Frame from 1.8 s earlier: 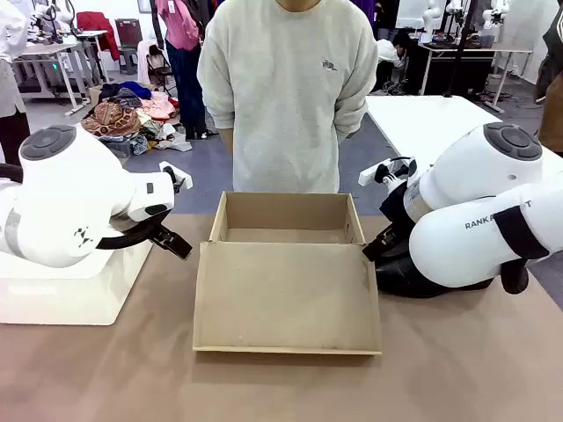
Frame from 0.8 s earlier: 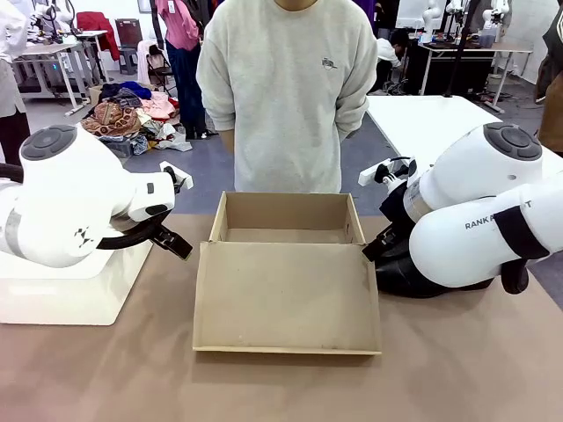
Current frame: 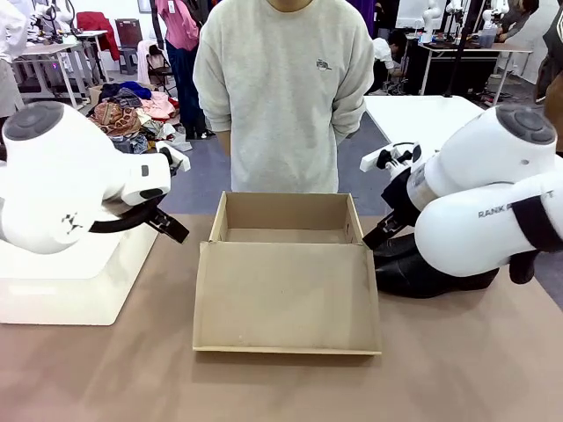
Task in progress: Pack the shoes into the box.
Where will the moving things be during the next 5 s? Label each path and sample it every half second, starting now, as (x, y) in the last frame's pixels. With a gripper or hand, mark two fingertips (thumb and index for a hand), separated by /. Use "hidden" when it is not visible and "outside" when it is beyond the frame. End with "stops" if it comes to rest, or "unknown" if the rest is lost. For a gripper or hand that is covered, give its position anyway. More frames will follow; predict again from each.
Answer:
white tissue paper: (66, 246) (66, 246) (66, 246) (66, 246) (66, 246) (66, 246) (66, 246) (66, 246) (63, 230) (130, 91) (267, 111)
hand on the left: outside outside outside outside (212, 191)/(202, 200) (139, 191)/(122, 195) (79, 210)/(64, 209) (78, 233)/(64, 229) (77, 209)/(62, 205) (163, 98)/(150, 92) (216, 149)/(212, 164)
hand on the right: outside outside outside outside outside outside (344, 197)/(347, 207) (344, 196)/(349, 206) (345, 195)/(355, 212) (261, 129)/(249, 157) (318, 129)/(297, 146)
robot's left gripper: (183, 239)/(153, 219) (176, 214)/(145, 190) (168, 185)/(137, 158) (156, 167)/(137, 134) (141, 153)/(130, 121) (139, 140)/(128, 111) stops
robot's right gripper: (394, 222)/(365, 243) (407, 192)/(377, 214) (420, 169)/(391, 194) (425, 149)/(406, 176) (427, 130)/(416, 157) (424, 127)/(415, 153) (425, 127)/(415, 154) (431, 120)/(422, 149) (459, 114)/(460, 146) (470, 138)/(479, 168) (468, 161)/(477, 187)

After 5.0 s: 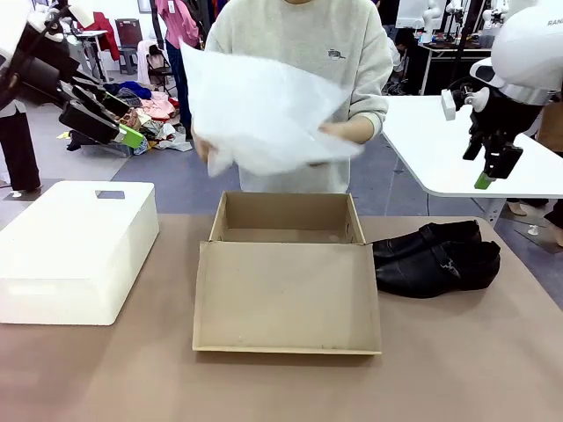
white tissue paper: (267, 111) (276, 142) (286, 174) (289, 225) (287, 246) (291, 263) (291, 268) (290, 261) (290, 256) (289, 255) (289, 260)
hand on the left: (216, 149)/(212, 164) (235, 129)/(236, 143) (254, 108)/(260, 122) (259, 159)/(259, 169) (265, 215)/(259, 233) (281, 241)/(277, 265) (307, 276)/(300, 307) (303, 295)/(289, 329) (292, 296)/(281, 327) (277, 228)/(273, 252) (277, 188)/(273, 208)
hand on the right: (318, 129)/(297, 146) (332, 181)/(326, 194) (346, 233)/(355, 242) (348, 265)/(364, 267) (352, 261)/(366, 262) (284, 224)/(289, 239) (265, 225)/(265, 244) (254, 225)/(250, 244) (235, 225)/(227, 240) (268, 183)/(265, 207) (295, 168)/(291, 189)
robot's right gripper: (468, 161)/(477, 187) (466, 158)/(476, 185) (462, 169)/(472, 195) (460, 185)/(470, 209) (452, 191)/(462, 214) (447, 205)/(457, 226) (444, 213)/(454, 234) (443, 213)/(453, 233) (444, 219)/(453, 239) (444, 226)/(452, 242) (446, 232)/(448, 238)

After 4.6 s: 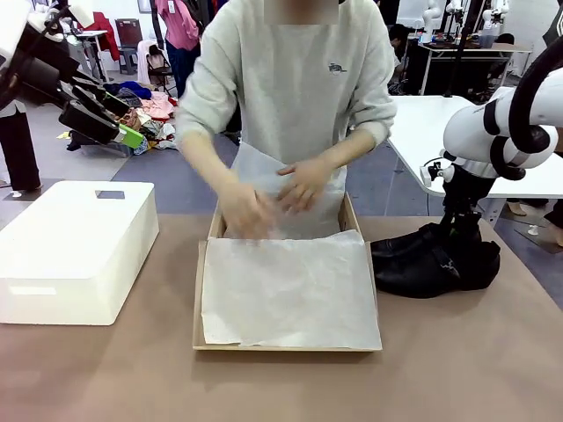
black leather shoe: (427, 246) (426, 240) (426, 234) (427, 225) (439, 204) (432, 184) (397, 184) (356, 189) (316, 194) (304, 201) (297, 213)
white tissue paper: (289, 255) (289, 262) (288, 268) (288, 273) stops
hand on the left: (274, 211)/(271, 233) (277, 182)/(273, 201) (281, 154)/(275, 170) (290, 138)/(283, 151) (284, 157)/(277, 167) (261, 182)/(254, 189) outside outside outside outside outside
hand on the right: (277, 172)/(276, 200) (299, 166)/(295, 186) (321, 160)/(313, 173) (347, 177)/(346, 184) (367, 206)/(372, 214) (359, 203)/(363, 209) outside outside outside outside outside
robot's right gripper: (445, 228)/(451, 241) (446, 233)/(448, 237) (448, 235)/(449, 236) (452, 219)/(452, 219) (467, 197)/(467, 197) (462, 176)/(462, 176) (429, 169)/(429, 170) (385, 173)/(385, 174) (348, 185)/(348, 186) (335, 191)/(335, 192) (327, 204)/(327, 205)

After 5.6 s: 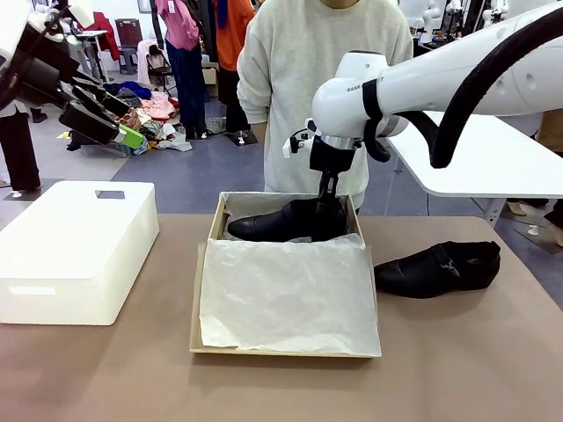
black leather shoe: (291, 223) (290, 233) (291, 239) (292, 239) (293, 239) (293, 239) (293, 239) (293, 239) (293, 239) (293, 239) (290, 226)
hand on the left: outside outside outside outside outside (260, 195)/(253, 204) (252, 196)/(245, 205) (239, 199)/(233, 207) (238, 195)/(232, 205) (251, 190)/(244, 198) (256, 207)/(244, 218)
hand on the right: outside outside outside outside outside (360, 209)/(367, 216) (355, 207)/(362, 215) (351, 205)/(358, 215) (307, 195)/(311, 204) (309, 238)/(316, 248) (303, 216)/(297, 234)
robot's right gripper: (319, 213)/(319, 214) (318, 225)/(318, 226) (318, 224)/(318, 228) (318, 205)/(317, 218) (322, 188)/(324, 208) (322, 191)/(324, 210) (322, 189)/(324, 209) (359, 156)/(362, 177) (423, 160)/(429, 181) (455, 177)/(463, 200) (461, 192)/(472, 215)

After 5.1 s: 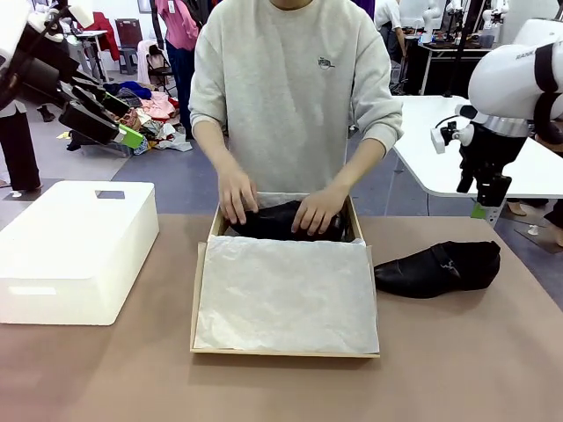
hand on the left: (257, 211)/(244, 222) (260, 212)/(254, 225) (263, 214)/(264, 228) (255, 206)/(254, 221) (237, 193)/(229, 209) (241, 183)/(230, 195) (242, 203)/(232, 211) (265, 209)/(254, 227) (279, 205)/(268, 230) (274, 193)/(263, 215) (270, 159)/(266, 167)
hand on the right: (302, 211)/(293, 231) (304, 213)/(295, 232) (305, 215)/(298, 233) (314, 205)/(307, 221) (326, 187)/(320, 201) (333, 190)/(330, 202) (333, 213)/(339, 226) (318, 227)/(324, 238) (307, 233)/(314, 243) (308, 230)/(319, 242) (351, 193)/(355, 203)
robot's right gripper: (462, 195)/(473, 218) (460, 207)/(472, 229) (458, 207)/(471, 230) (459, 208)/(471, 230) (467, 218)/(479, 240) (462, 225)/(474, 246) (457, 230)/(469, 251) (453, 235)/(465, 255) (451, 244)/(463, 261) (454, 252)/(460, 260) (461, 253)/(461, 254)

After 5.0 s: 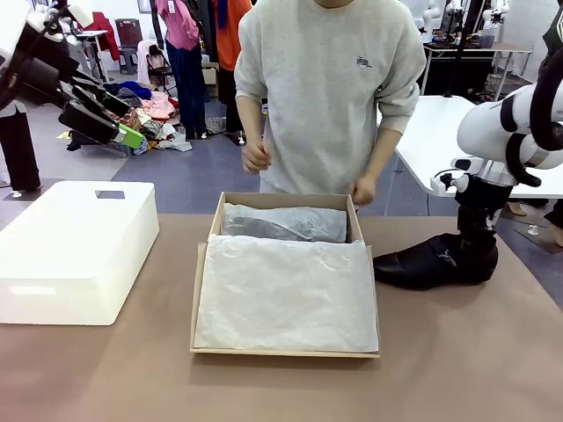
black leather shoe: (438, 262) (440, 237) (415, 198) (406, 196) (406, 200) (405, 194) (398, 173) (389, 172) (387, 172) (376, 170) (360, 171)
hand on the left: (270, 159)/(266, 167) (259, 186)/(252, 191) (254, 191)/(249, 198) outside outside outside outside outside outside outside outside
hand on the right: (351, 193)/(355, 203) (361, 208)/(366, 214) (359, 191)/(362, 200) outside outside outside outside outside outside outside outside
robot's right gripper: (461, 253)/(461, 254) (468, 235)/(469, 236) (439, 200)/(439, 200) (435, 205)/(435, 206) (435, 207)/(434, 208) (435, 202)/(434, 202) (428, 182)/(426, 182) (410, 181)/(408, 181) (414, 183)/(412, 183) (396, 173)/(393, 173) (356, 188)/(354, 187)

